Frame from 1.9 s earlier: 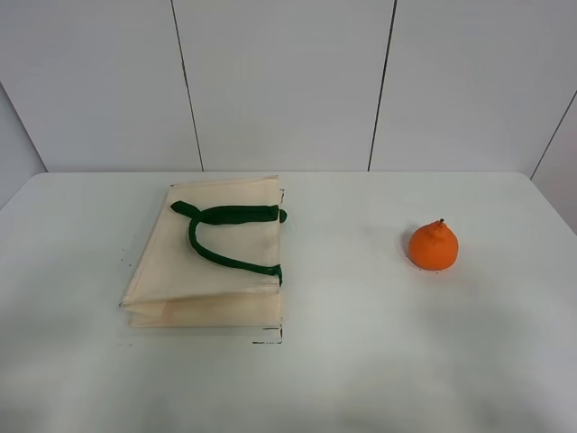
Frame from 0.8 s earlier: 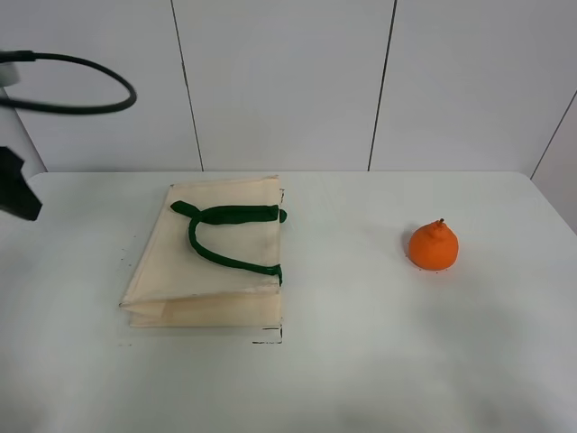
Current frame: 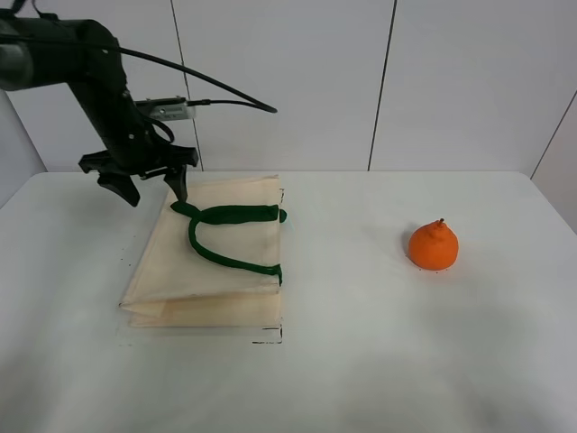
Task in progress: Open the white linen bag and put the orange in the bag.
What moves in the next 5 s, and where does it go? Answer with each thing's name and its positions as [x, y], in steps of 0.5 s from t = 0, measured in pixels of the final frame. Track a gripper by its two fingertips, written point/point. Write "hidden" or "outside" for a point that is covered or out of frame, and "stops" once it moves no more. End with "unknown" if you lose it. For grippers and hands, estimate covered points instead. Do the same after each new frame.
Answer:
white linen bag with green handles: [213, 255] [213, 255] [213, 255] [213, 255] [212, 251] [208, 238] [214, 228] stops
left gripper: [134, 206]/[183, 201] [173, 229]/[216, 227] [182, 236]/[211, 234] [192, 243]/[205, 241] [190, 202]/[197, 200] [180, 112]/[188, 111] [173, 64]/[182, 63] stops
right gripper: outside outside outside outside outside outside [559, 293]/[573, 295] [455, 225]/[522, 225] [423, 228]/[481, 227] [410, 248]/[464, 247] [423, 244]/[445, 234]

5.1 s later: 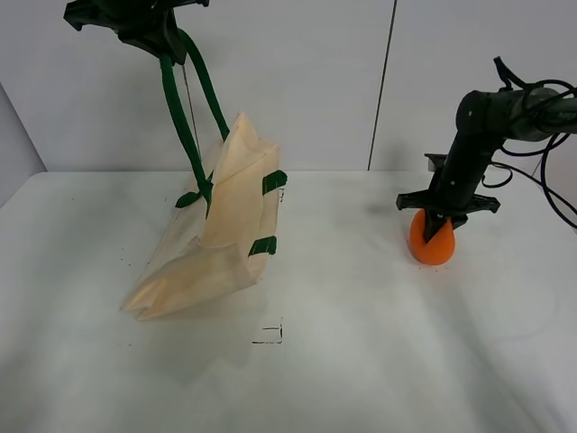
orange: [432, 237] [365, 206] [297, 175] [240, 184] [226, 214] [211, 235] stops
right gripper: [426, 242]/[442, 230] [358, 211]/[376, 200] [291, 180]/[311, 170] [233, 188]/[258, 180] [229, 195]/[283, 190] [287, 181]/[342, 171] [354, 165]/[409, 161] [409, 155]/[465, 156] [426, 181]/[489, 184] [491, 270]/[566, 272] [549, 358]/[575, 361]

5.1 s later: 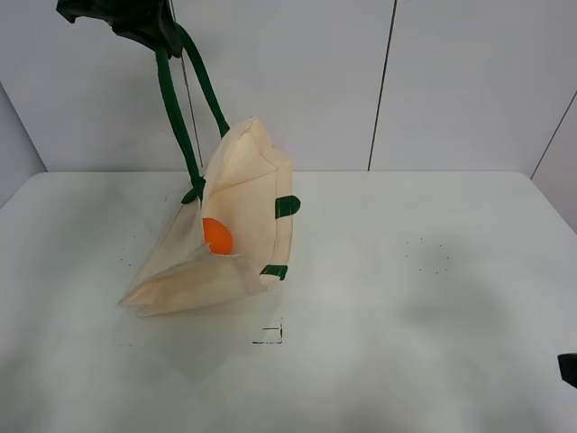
white linen bag with green handles: [222, 230] [222, 230] [222, 235] [223, 243] stops
left gripper: [170, 59]/[179, 57] [170, 59]/[179, 57] [184, 94]/[192, 93] [205, 149]/[212, 149] [203, 175]/[224, 174] [165, 164]/[211, 165] [110, 153]/[160, 152] [57, 162]/[112, 159] [0, 229]/[49, 227] outside outside

